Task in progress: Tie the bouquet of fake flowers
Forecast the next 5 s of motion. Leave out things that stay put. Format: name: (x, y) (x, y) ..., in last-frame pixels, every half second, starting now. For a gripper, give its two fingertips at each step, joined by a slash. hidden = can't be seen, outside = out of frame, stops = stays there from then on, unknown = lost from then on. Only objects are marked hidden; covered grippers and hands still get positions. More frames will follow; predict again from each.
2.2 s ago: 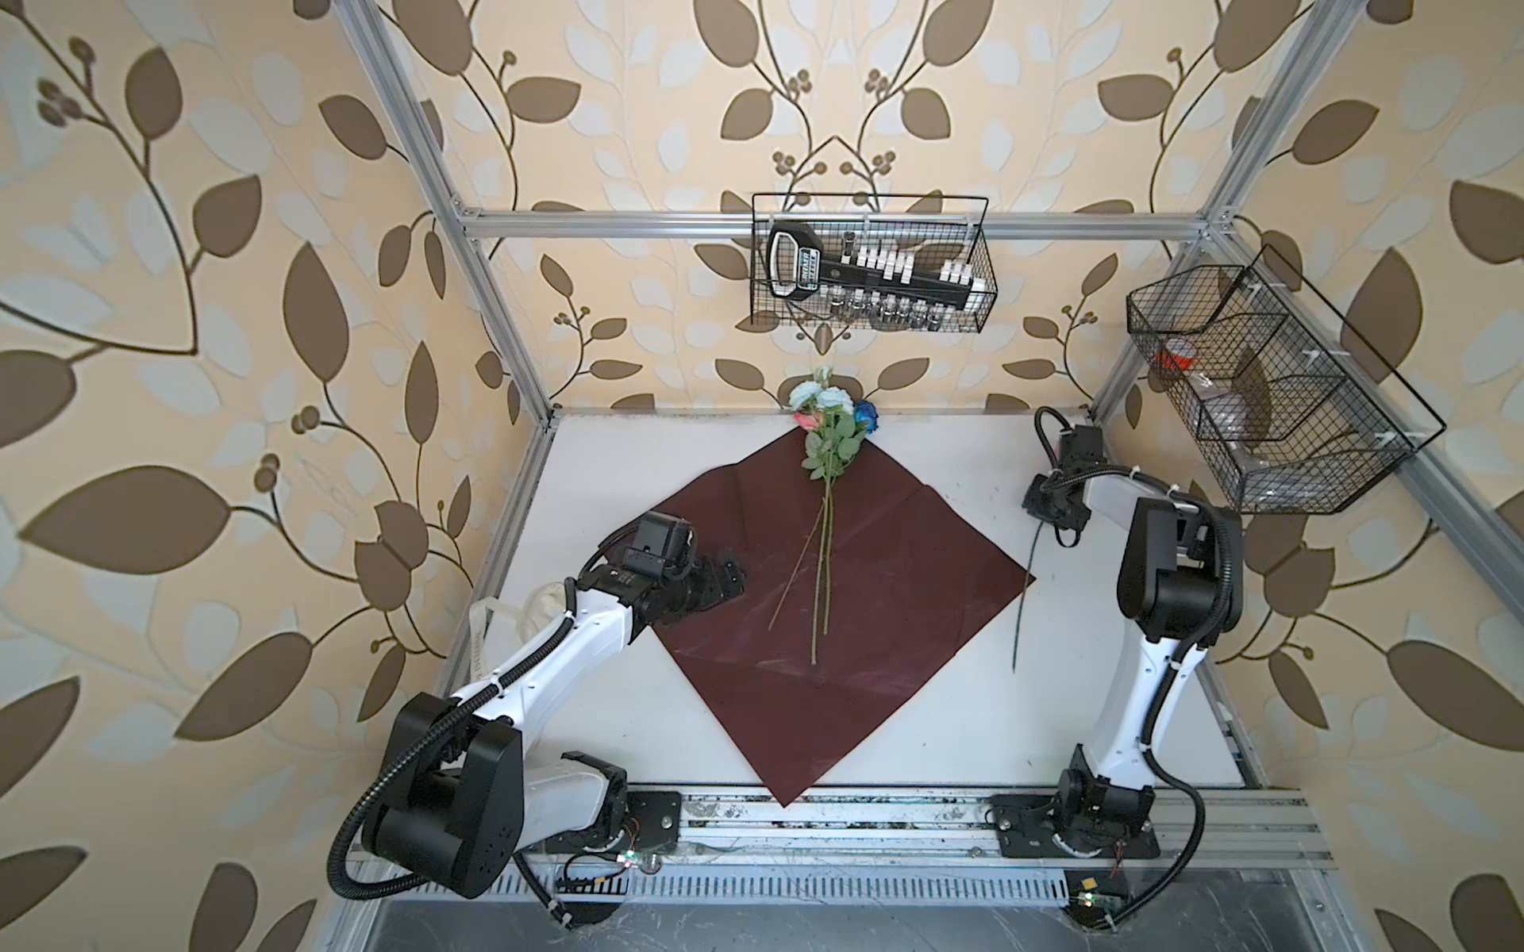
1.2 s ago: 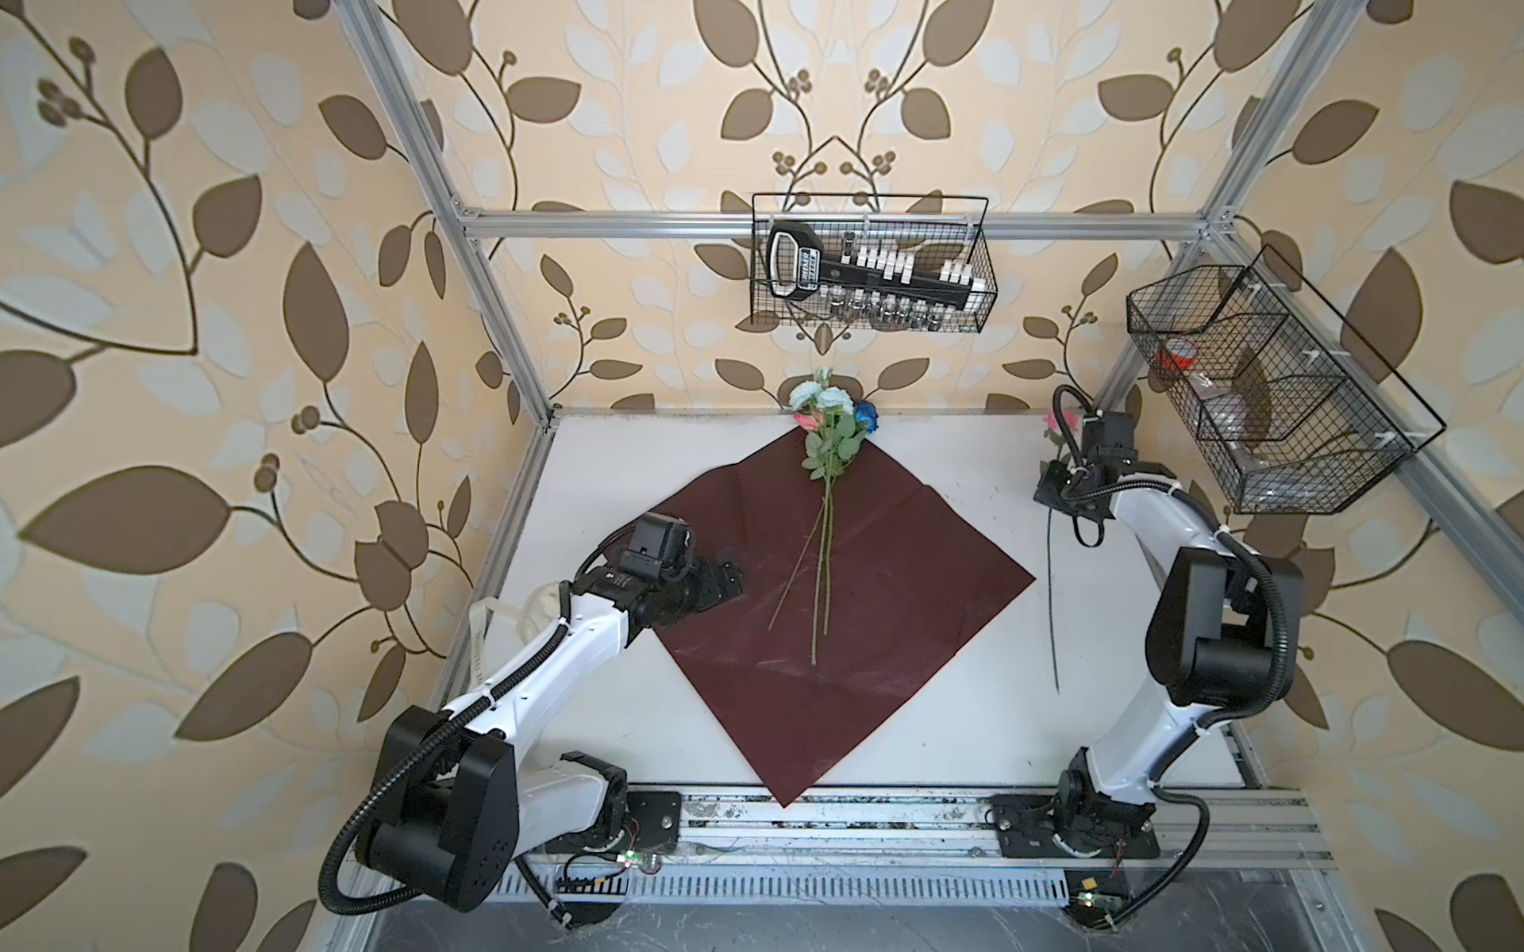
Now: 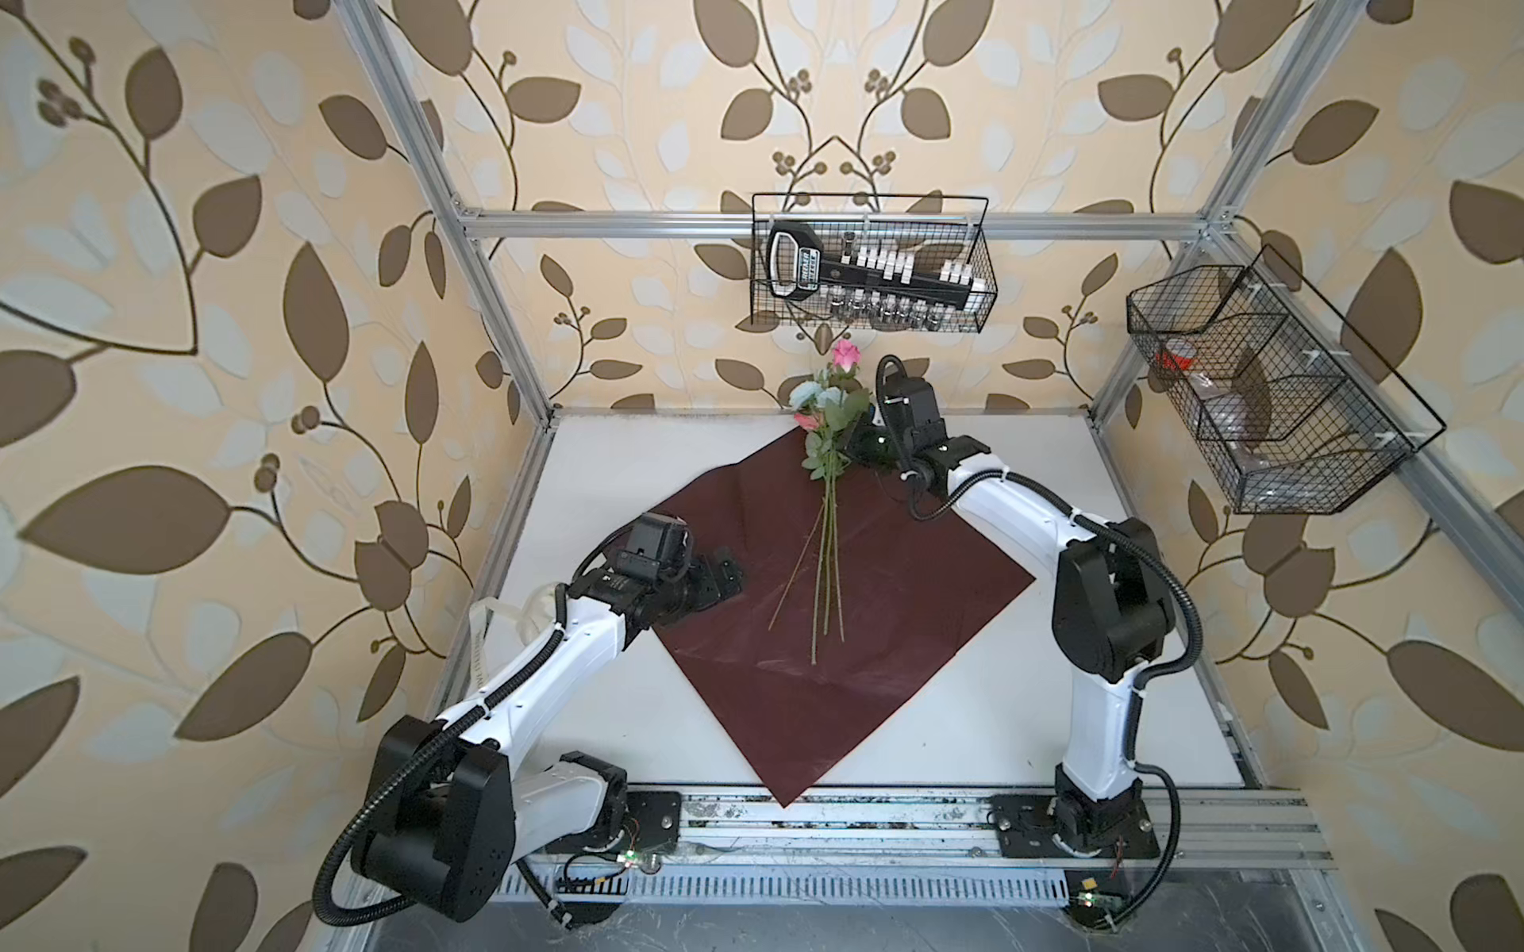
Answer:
pink fake rose: (836, 457) (824, 465) (812, 473) (801, 485) (791, 500) stops
robot's left gripper: (694, 600)/(743, 574) (694, 600)/(743, 574) (694, 605)/(743, 580) (693, 605)/(743, 580) (691, 603)/(740, 578) (676, 643)/(727, 615) (684, 716)/(732, 679) (717, 742)/(754, 699) (744, 705)/(784, 673) (761, 661)/(802, 633) (762, 656)/(804, 628)
robot's right gripper: (836, 436)/(836, 436) (813, 442)/(814, 442) (812, 456)/(813, 457) (810, 464)/(814, 466) (813, 461)/(825, 467) (829, 461)/(850, 465) (827, 603)/(886, 585) (852, 604)/(914, 592) (856, 605)/(918, 594) (822, 644)/(870, 613) (812, 666)/(848, 624)

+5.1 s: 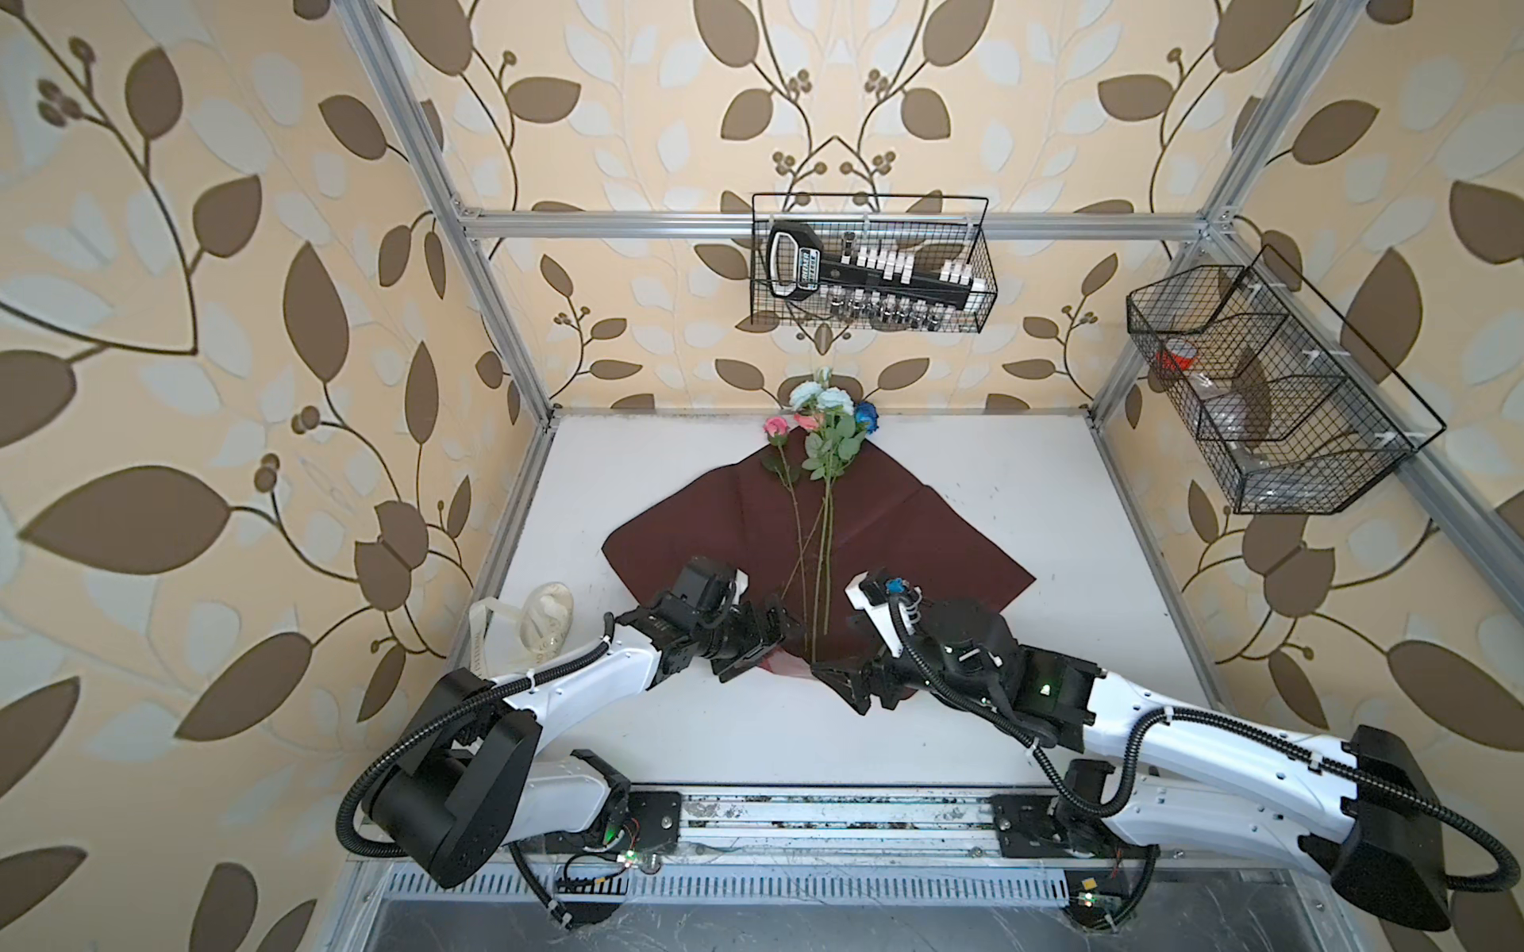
robot's left gripper: (762, 656)/(804, 628) (763, 656)/(804, 626) (750, 656)/(792, 624) (717, 636)/(765, 607) (745, 634)/(786, 614) (759, 637)/(792, 621) (764, 636)/(796, 620) (765, 636)/(797, 620) (769, 639)/(801, 621) (766, 653)/(800, 632) (689, 650)/(737, 617)
robot's right gripper: (813, 670)/(845, 626) (800, 690)/(824, 654) (813, 650)/(816, 647) (821, 627)/(821, 627) (827, 610)/(837, 605) (848, 607)/(861, 604) (844, 626)/(857, 623) (839, 665)/(845, 664) (860, 660)/(865, 660) (884, 661)/(890, 662) (883, 652)/(894, 652)

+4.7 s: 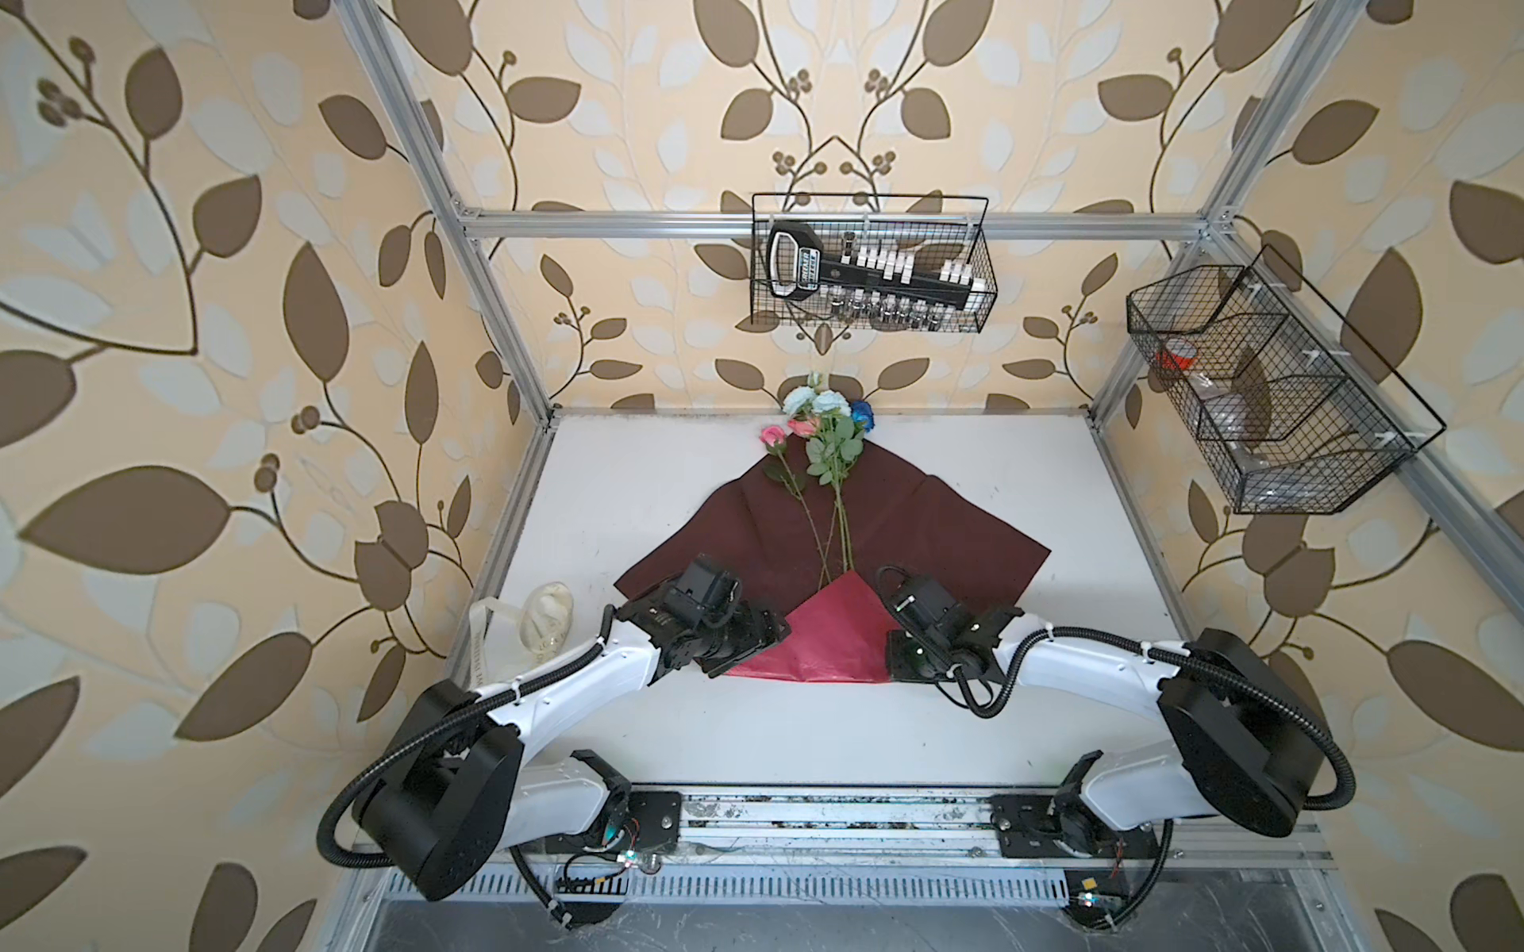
robot's left gripper: (744, 651)/(785, 629) (663, 655)/(709, 616) (653, 670)/(695, 626) (673, 683)/(708, 638) (700, 661)/(721, 631) (708, 625)/(728, 603) (694, 613)/(716, 592) (685, 585)/(703, 573) (695, 586)/(696, 586) stops
robot's right gripper: (888, 665)/(897, 666) (881, 645)/(892, 646) (820, 646)/(831, 643) (796, 651)/(803, 648) (794, 655)/(801, 652) (796, 652)/(803, 650) (794, 653)/(800, 651) (791, 653)/(796, 651) (777, 614)/(781, 613) (766, 565)/(769, 564) (775, 528)/(779, 528)

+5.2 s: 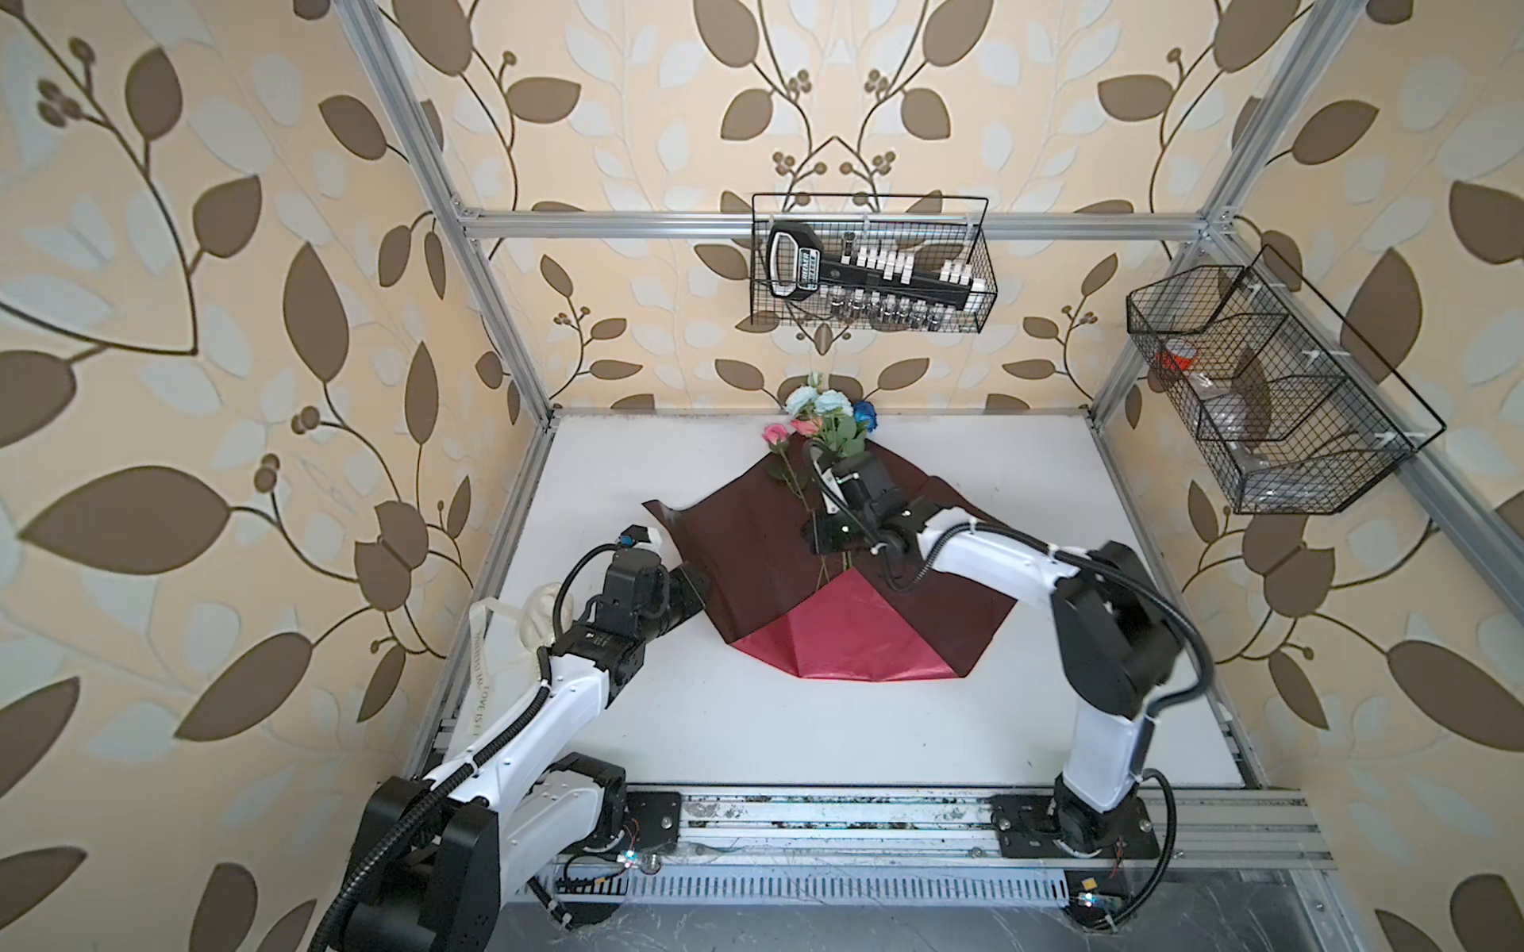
dark red wrapping paper: (845, 566) (862, 562) (876, 561) stops
robot's left gripper: (704, 579)/(704, 579) (736, 566)/(736, 565) (761, 557)/(762, 557) (813, 547)/(813, 547) (848, 554)/(849, 554) (853, 564)/(853, 564) (858, 565)/(859, 565) (856, 562)/(870, 558) (807, 549)/(857, 537) (799, 629)/(821, 621) (804, 636)/(820, 629)
robot's right gripper: (802, 533)/(806, 533) (817, 656)/(818, 656) (810, 667)/(810, 666) (845, 639)/(849, 638) (868, 620)/(882, 620) (848, 625)/(866, 624) (844, 620)/(862, 619) (859, 614)/(859, 614) (865, 616)/(866, 616) (860, 625)/(863, 625) (871, 618)/(887, 619)

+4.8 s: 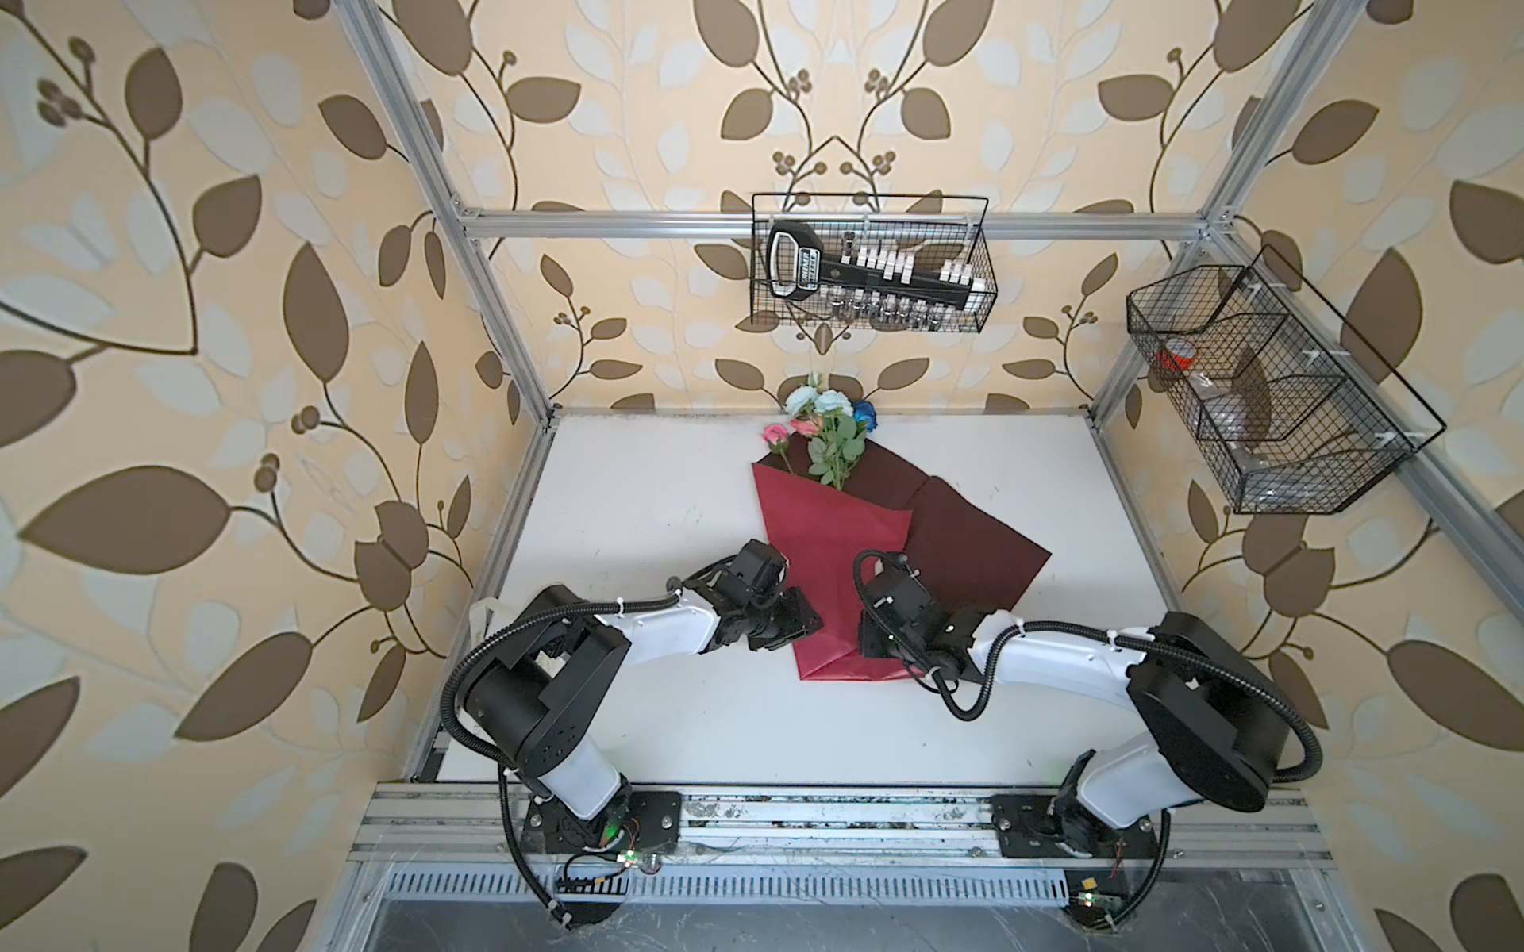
robot's left gripper: (805, 631)/(821, 624) (806, 637)/(822, 631) (808, 635)/(824, 629) (809, 664)/(822, 660) stops
robot's right gripper: (862, 629)/(875, 629) (865, 617)/(880, 618) (850, 636)/(860, 637) (849, 640)/(859, 641) (872, 657)/(880, 659) (870, 674)/(877, 676) (894, 671)/(900, 673) (924, 679)/(930, 683) (939, 669)/(956, 682) (919, 678)/(945, 703) (915, 643)/(936, 672)

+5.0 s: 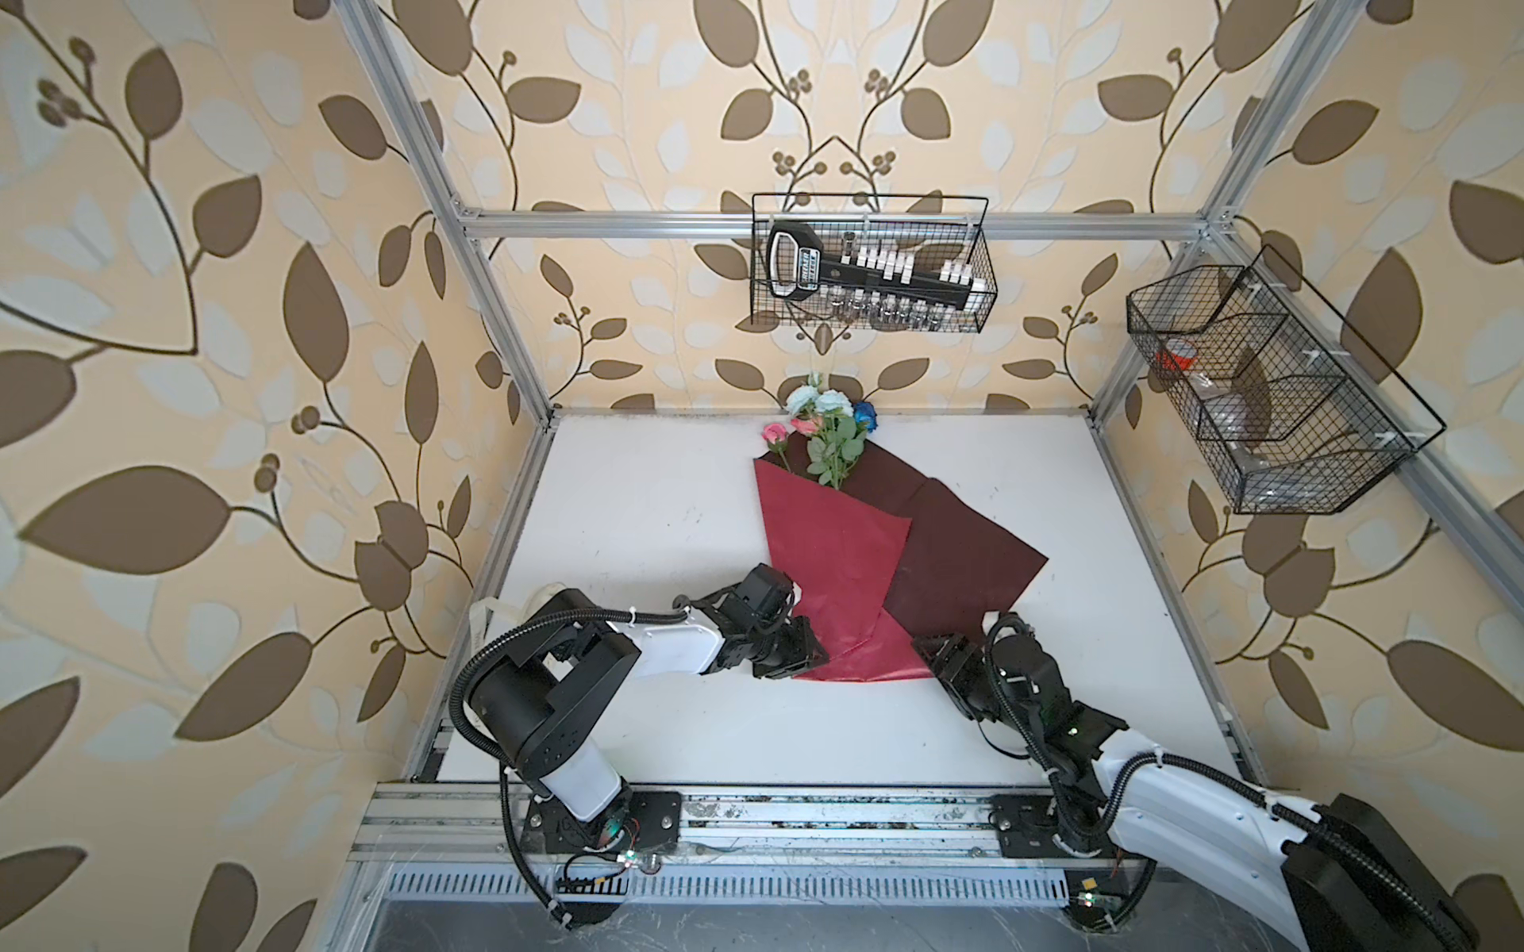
dark red wrapping paper: (883, 564) (883, 564) (876, 559) (869, 559) (856, 558) (832, 552) (824, 555) stops
robot's left gripper: (815, 663)/(827, 659) (816, 664)/(826, 660) (813, 665)/(827, 660) (811, 653)/(829, 649) (840, 637)/(853, 633) (842, 643)/(855, 639) (803, 625)/(823, 618) (728, 558)/(753, 540) (740, 508)/(769, 480) (759, 495)/(781, 471) (757, 501)/(776, 482)
robot's right gripper: (915, 643)/(936, 672) (936, 594)/(959, 622) (955, 553)/(967, 564) (961, 562)/(962, 562) (933, 544)/(933, 544) (869, 516)/(869, 516) (844, 523)/(844, 523) (805, 527)/(809, 526) (778, 531)/(786, 528) stops

